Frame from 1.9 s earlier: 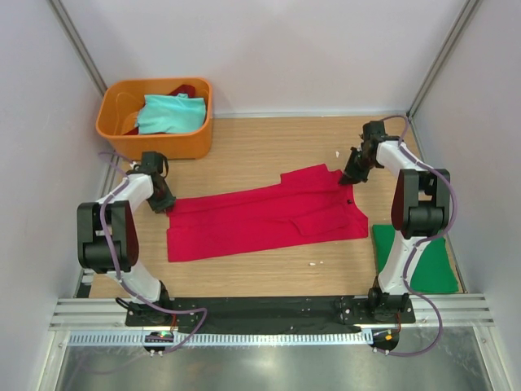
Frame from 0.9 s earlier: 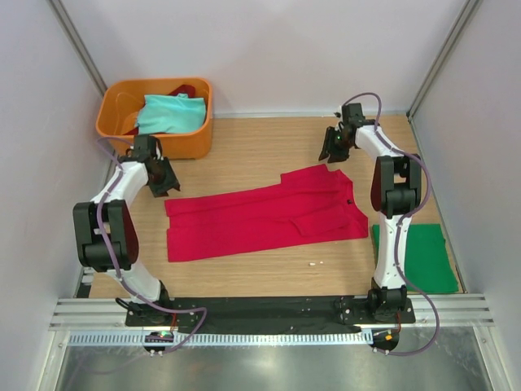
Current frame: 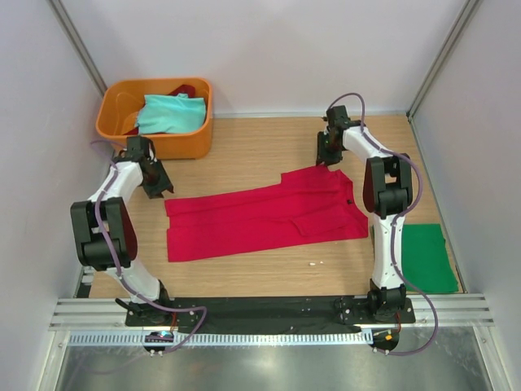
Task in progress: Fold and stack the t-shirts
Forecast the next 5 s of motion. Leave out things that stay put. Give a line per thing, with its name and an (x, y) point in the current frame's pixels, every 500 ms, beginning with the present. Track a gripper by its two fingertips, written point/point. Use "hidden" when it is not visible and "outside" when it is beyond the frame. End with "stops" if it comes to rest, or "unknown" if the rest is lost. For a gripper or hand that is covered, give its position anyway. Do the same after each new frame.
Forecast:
robot's left gripper: (165, 195)/(172, 191) (164, 201)/(172, 197) (162, 202)/(170, 198) (165, 202)/(169, 199) (168, 200)/(169, 200) (170, 201)/(170, 201) (170, 213)/(170, 213) (167, 218)/(167, 218) (164, 223)/(165, 222) (159, 214)/(167, 210) (206, 210)/(210, 208)
robot's right gripper: (318, 164)/(325, 165) (319, 161)/(329, 162) (318, 164)/(327, 165) (319, 164)/(325, 165) (319, 166)/(320, 166) (324, 160)/(324, 160) (330, 180)/(330, 180) (333, 187)/(333, 187) (336, 198)/(336, 198) (330, 199)/(334, 199) (297, 174)/(304, 177)

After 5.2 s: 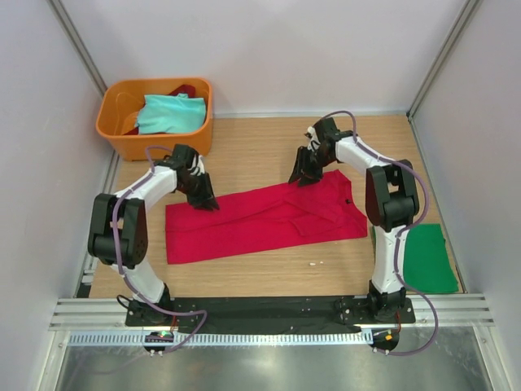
robot's left gripper: (215, 209)/(219, 208) (227, 208)/(230, 207) (230, 207)/(234, 206) (239, 202)/(244, 201) (239, 203)/(243, 202) (239, 205)/(243, 204) (239, 206)/(243, 205) (239, 207)/(243, 206) (239, 208)/(243, 207) (240, 208)/(244, 207) (270, 198)/(278, 199)
robot's right gripper: (290, 182)/(298, 185) (290, 189)/(297, 191) (294, 190)/(302, 191) (295, 190)/(301, 191) (296, 193)/(297, 193) (298, 200)/(298, 200) (294, 217)/(294, 217) (294, 218)/(294, 218) (293, 210)/(294, 211) (291, 214)/(292, 214) (313, 193)/(323, 198)

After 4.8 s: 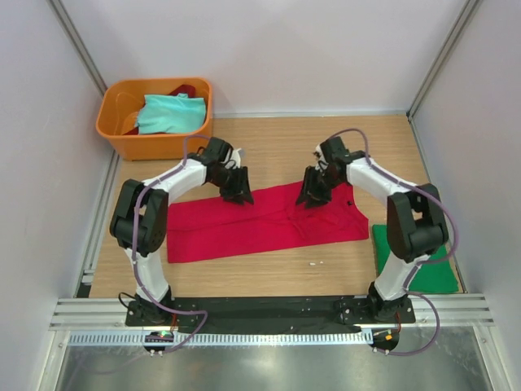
robot's left gripper: (246, 204)/(254, 203) (297, 215)/(305, 218) (289, 216)/(295, 220) (288, 216)/(293, 219) (291, 215)/(297, 218) (291, 216)/(298, 220) (290, 215)/(296, 218) (289, 219)/(293, 221) (291, 217)/(291, 217) stops
robot's right gripper: (297, 204)/(305, 207) (336, 216)/(346, 222) (341, 222)/(351, 228) (339, 224)/(347, 229) (335, 221)/(343, 225) (334, 219)/(339, 222) (335, 218)/(335, 218) (335, 218)/(335, 218) (335, 218)/(335, 218) (337, 214)/(337, 214) (338, 223)/(338, 223)

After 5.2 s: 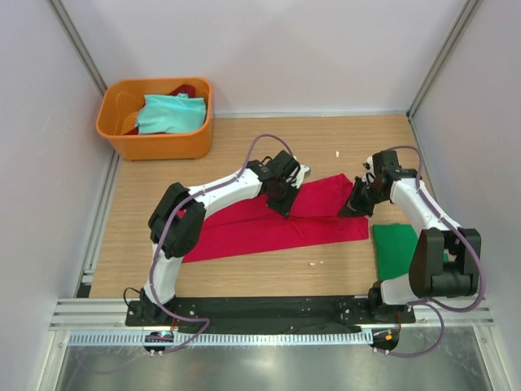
robot's left gripper: (288, 217)/(288, 217) (286, 203)/(286, 203) (282, 201)/(282, 201) (265, 197)/(273, 199) (228, 187)/(238, 188) (178, 220)/(185, 216) (170, 225)/(174, 221) (176, 228)/(180, 225) (181, 228)/(184, 225) (247, 214)/(255, 211) (294, 217)/(302, 222)
robot's right gripper: (339, 215)/(339, 215) (337, 187)/(337, 187) (332, 176)/(332, 176) (334, 172)/(341, 175) (339, 202)/(346, 205) (338, 206)/(343, 208) (337, 209)/(344, 212) (339, 212)/(345, 215) (338, 208)/(343, 210) (336, 206)/(340, 208) (336, 206)/(339, 208)

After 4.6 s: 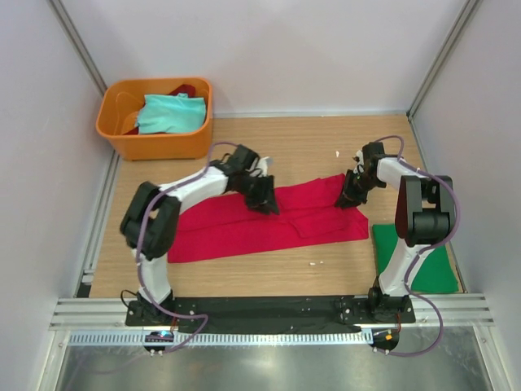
robot's left gripper: (271, 214)/(279, 213) (293, 217)/(301, 222) (287, 221)/(293, 227) (291, 221)/(292, 223) (291, 222)/(291, 222) (288, 219)/(288, 219) (292, 218)/(292, 218) (292, 219)/(292, 219) (289, 214)/(291, 215) (286, 209)/(294, 216) (303, 217)/(308, 221)
robot's right gripper: (336, 206)/(339, 208) (336, 206)/(339, 208) (335, 207)/(337, 209) (335, 208)/(336, 209) (338, 206)/(338, 206) (338, 203)/(338, 203) (337, 195)/(337, 195) (336, 189)/(336, 189) (336, 190)/(336, 190) (340, 189)/(344, 191) (332, 195)/(334, 196)

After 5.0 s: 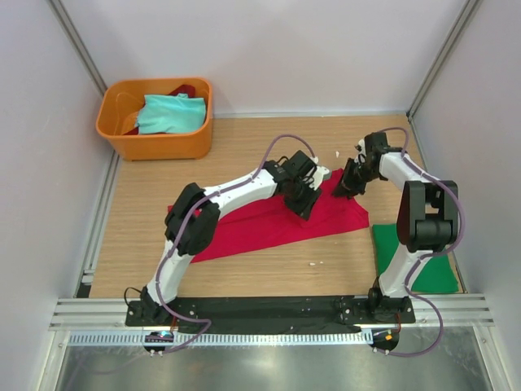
red t-shirt: (269, 218) (269, 218) (269, 218) (269, 218) (271, 209) (273, 192) (274, 186) (290, 200) (306, 213) (303, 208) (297, 202)
robot's left gripper: (303, 215)/(308, 219) (300, 225)/(306, 229) (291, 183)/(301, 189) (244, 179)/(255, 183) (220, 180)/(235, 184) (223, 199)/(241, 202) (228, 214)/(243, 217) (278, 254)/(294, 255) (277, 212)/(294, 208) (220, 202)/(235, 193) (216, 214)/(231, 204)
robot's right gripper: (333, 194)/(335, 195) (331, 196)/(334, 198) (332, 176)/(353, 191) (313, 189)/(334, 204) (313, 191)/(333, 206) (303, 142)/(326, 147) (334, 120)/(361, 128) (338, 153)/(365, 159) (305, 154)/(327, 155) (291, 151)/(312, 150) (263, 137)/(286, 137)

